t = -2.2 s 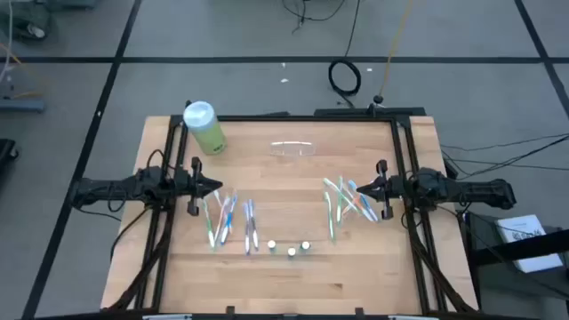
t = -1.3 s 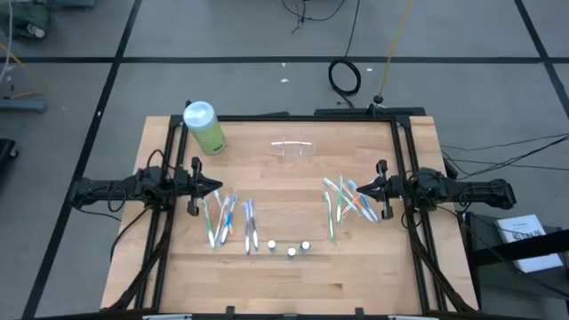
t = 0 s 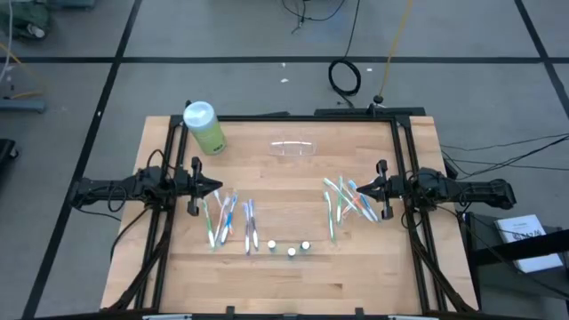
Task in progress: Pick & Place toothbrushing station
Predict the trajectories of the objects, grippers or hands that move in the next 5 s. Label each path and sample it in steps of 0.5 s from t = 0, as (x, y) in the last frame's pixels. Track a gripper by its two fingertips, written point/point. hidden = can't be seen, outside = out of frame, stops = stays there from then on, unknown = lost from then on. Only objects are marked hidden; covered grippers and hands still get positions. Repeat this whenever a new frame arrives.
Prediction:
robot's right gripper: (354, 194)/(354, 194) (354, 194)/(354, 194) (354, 194)/(354, 194) (354, 194)/(354, 194) (357, 190)/(357, 190) (360, 187)/(360, 187) (352, 180)/(354, 169) (360, 185)/(364, 176) (356, 192)/(361, 183) (355, 193)/(360, 184) (356, 191)/(358, 187)

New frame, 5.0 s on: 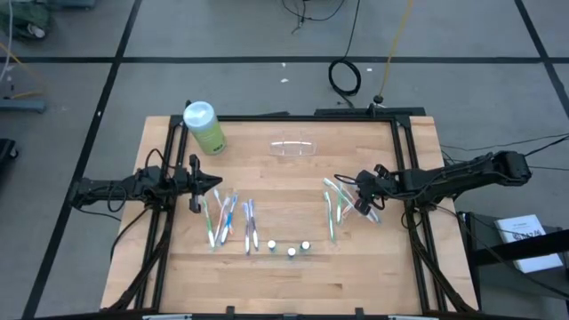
blue toothbrush: (365, 202) (361, 198) (350, 187) (338, 168) (328, 149) (319, 132) (309, 121) (306, 119) (306, 125) (306, 129) (305, 132)
robot's right gripper: (356, 191)/(358, 187) (352, 188)/(352, 188) (341, 178)/(341, 178) (331, 155)/(331, 155) (325, 139)/(325, 139) (316, 125)/(316, 125) (308, 112)/(308, 112) (305, 110)/(305, 110) (304, 117)/(304, 117) (301, 123)/(301, 123) (301, 125)/(301, 125)

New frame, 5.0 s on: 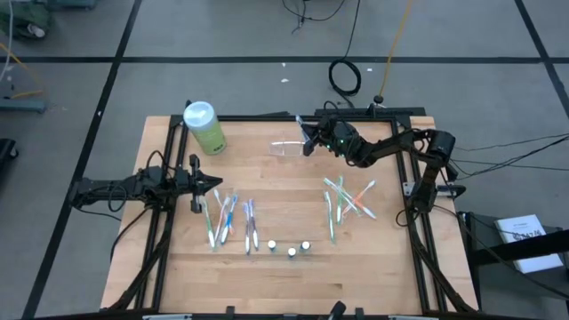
robot's right gripper: (301, 125)/(301, 125) (305, 119)/(305, 119) (303, 114)/(303, 114) (301, 118)/(301, 118) (299, 120)/(302, 117) (298, 127)/(304, 119) (331, 169)/(335, 160) (359, 199)/(362, 190) (363, 211)/(366, 203) (363, 212)/(366, 205) (360, 204)/(361, 202)

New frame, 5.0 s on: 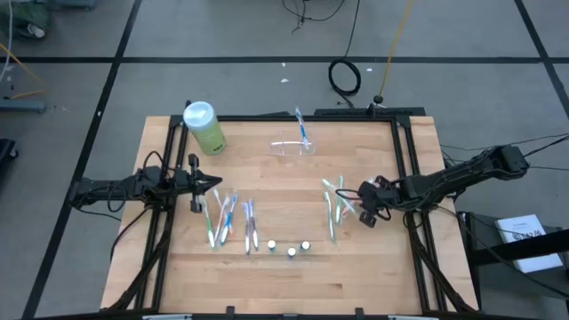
pink and white toothbrush: (356, 201) (340, 189) (336, 162) (340, 143) (330, 133) (320, 128) (311, 122) (304, 120) (303, 123) stops
robot's right gripper: (360, 204)/(361, 202) (345, 196)/(346, 194) (336, 165)/(337, 163) (336, 149)/(337, 148) (325, 139)/(326, 138) (310, 128)/(311, 126) (302, 127)/(303, 125) (305, 130)/(306, 129) (305, 134)/(306, 132) stops

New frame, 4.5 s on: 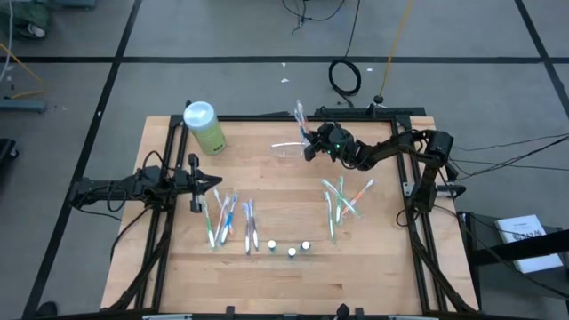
robot's right gripper: (306, 134)/(308, 133) (305, 135)/(309, 133) (303, 133)/(309, 129) (301, 129)/(306, 124) (299, 111)/(304, 105) (289, 109)/(293, 104) (292, 112)/(295, 106) (314, 135)/(317, 130) (337, 184)/(339, 178) (334, 193)/(335, 188) (334, 196)/(335, 190)

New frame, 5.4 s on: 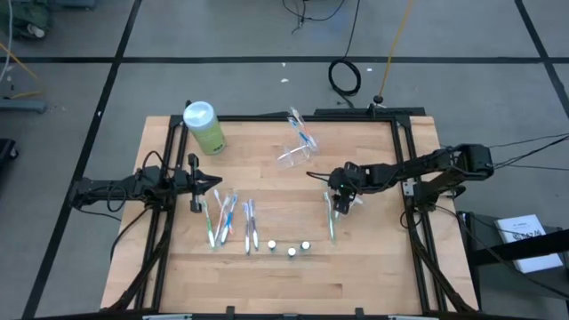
green and white toothbrush: (342, 193) (342, 189) (341, 186) (338, 181) (324, 170) (309, 158) (304, 137) (300, 125) (310, 123) stops
robot's right gripper: (332, 198)/(336, 185) (333, 192)/(336, 183) (335, 186)/(335, 185) (330, 177)/(330, 177) (317, 165)/(317, 164) (305, 151)/(305, 151) (302, 125)/(302, 124) (297, 119)/(297, 119) (298, 125)/(298, 124) (301, 129)/(301, 128) (301, 130)/(302, 130)

